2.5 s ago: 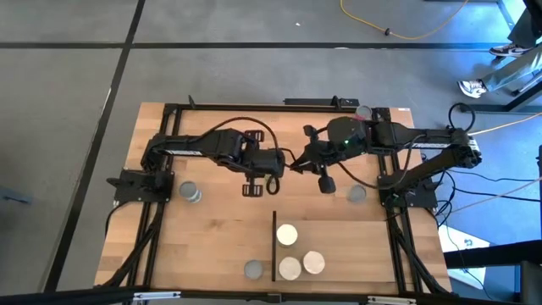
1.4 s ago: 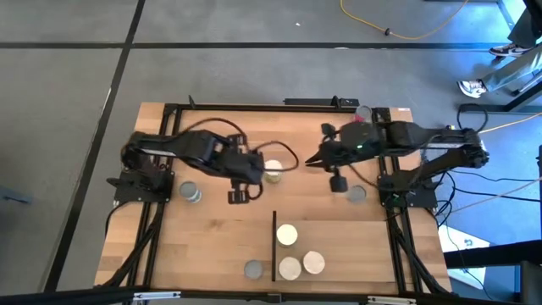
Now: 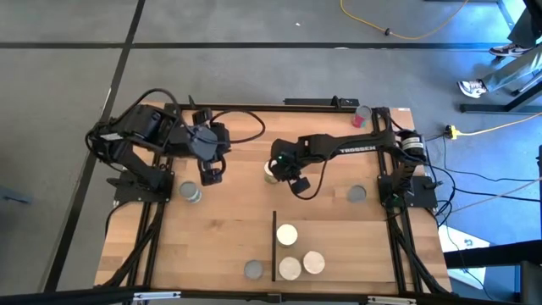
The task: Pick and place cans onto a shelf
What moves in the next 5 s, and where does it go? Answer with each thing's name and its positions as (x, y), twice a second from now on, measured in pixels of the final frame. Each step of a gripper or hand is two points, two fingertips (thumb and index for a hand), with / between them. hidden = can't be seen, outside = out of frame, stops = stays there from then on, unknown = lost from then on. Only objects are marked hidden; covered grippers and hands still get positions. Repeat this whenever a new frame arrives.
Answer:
yellow-labeled can: (273, 171) (276, 169) (279, 167) (295, 174) (318, 187) (319, 208) (315, 224) (313, 230) stops
robot's left gripper: (231, 147)/(231, 150) (231, 146)/(231, 149) (231, 146)/(231, 149) (231, 146)/(231, 149) (231, 146)/(231, 149) (231, 147)/(231, 149) (231, 147)/(231, 149) (231, 147)/(231, 149) (231, 147)/(231, 149) (231, 147)/(231, 149) (229, 167)/(230, 169)
robot's right gripper: (281, 175)/(279, 172) (279, 170)/(278, 168) (281, 171)/(281, 171) (292, 171)/(292, 171) (320, 188)/(320, 188) (326, 212)/(326, 212) (318, 229)/(318, 229) (318, 235)/(318, 235) (319, 240)/(318, 239) (319, 240)/(318, 239) (321, 229)/(320, 227)

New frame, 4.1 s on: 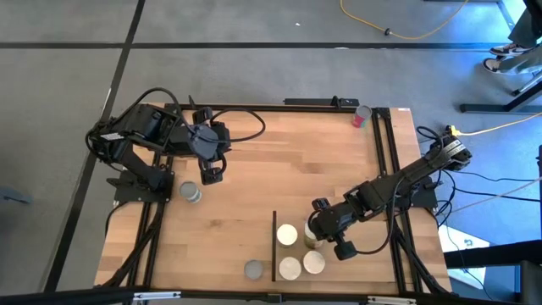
robot's left gripper: (231, 147)/(231, 149) (231, 147)/(231, 149) (225, 173)/(225, 176) (195, 186)/(196, 187) (194, 192)/(195, 193) stops
robot's right gripper: (318, 241)/(318, 239) (319, 240)/(318, 239) (319, 225)/(319, 223) (318, 213)/(317, 211) (318, 204)/(317, 202) (315, 196)/(314, 194) (312, 190)/(312, 188) (312, 177)/(312, 175) stops

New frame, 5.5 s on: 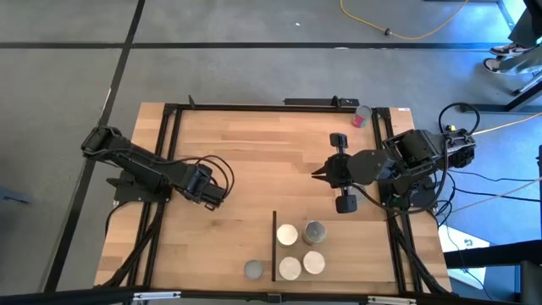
robot's left gripper: (195, 192)/(197, 193) (192, 193)/(194, 193) (192, 195)/(192, 196) (207, 190)/(207, 190) (231, 163)/(231, 163) (267, 170)/(267, 170) (277, 177)/(277, 177) (282, 182)/(282, 182) (280, 185)/(280, 185) (280, 183)/(280, 183) (276, 185)/(276, 185)

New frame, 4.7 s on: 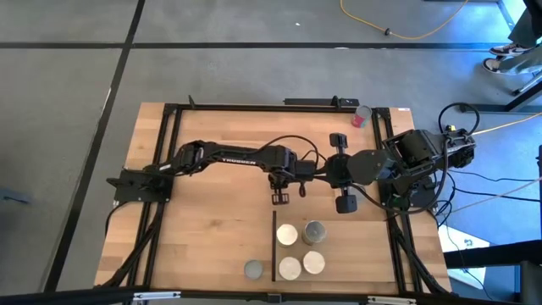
human hand: outside outside outside outside outside (95, 75)/(104, 78) (58, 212)/(71, 215) outside outside outside outside
robot's left gripper: (279, 183)/(279, 183) (276, 185)/(276, 185) (277, 183)/(277, 186) (282, 176)/(282, 179) (269, 164)/(270, 167) (249, 166)/(250, 169) (240, 177)/(241, 181) stops
robot's right gripper: (313, 177)/(312, 175) (313, 177)/(312, 175) (313, 177)/(312, 175) (312, 177)/(312, 175) (316, 179)/(316, 177) (305, 187)/(304, 186) (295, 196)/(294, 195) (288, 196)/(287, 194) (285, 191)/(281, 187) (284, 185)/(281, 181) (282, 187)/(279, 183)

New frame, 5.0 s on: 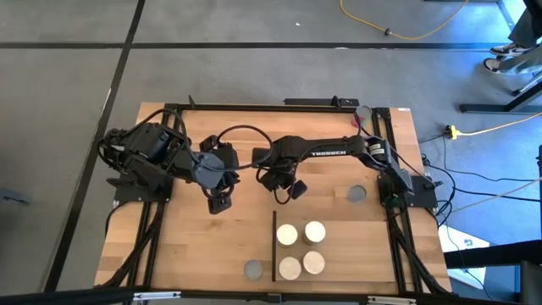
teal and white can: hidden hidden hidden hidden hidden (348, 192) (353, 215) (343, 250) (338, 260) hidden hidden
robot's left gripper: (239, 177)/(240, 181) (239, 177)/(240, 181) (239, 177)/(240, 181) (239, 178)/(240, 181) (239, 178)/(240, 181) (239, 178)/(240, 181) (240, 172)/(241, 176) (243, 163)/(243, 167) stops
robot's right gripper: (282, 187)/(279, 183) (280, 185)/(280, 185) (279, 181)/(279, 181) (284, 169)/(284, 168) (304, 167)/(304, 167) (347, 182)/(347, 182) (366, 220)/(366, 220) (352, 252)/(352, 252) (342, 264)/(342, 264) (342, 270)/(342, 268) (339, 276)/(339, 274)

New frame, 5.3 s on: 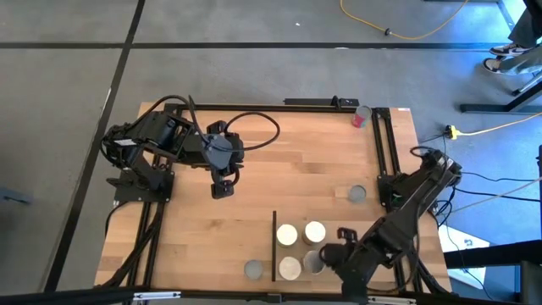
robot's left gripper: (243, 163)/(243, 166) (244, 154)/(244, 157) (245, 135)/(246, 139) (243, 114)/(244, 117) (248, 111)/(249, 114) stops
robot's right gripper: (336, 274)/(335, 271) (330, 208)/(331, 206) (342, 139)/(344, 137) (373, 115)/(375, 114) (364, 114)/(366, 114) (363, 115)/(364, 114) (355, 113)/(357, 113) stops

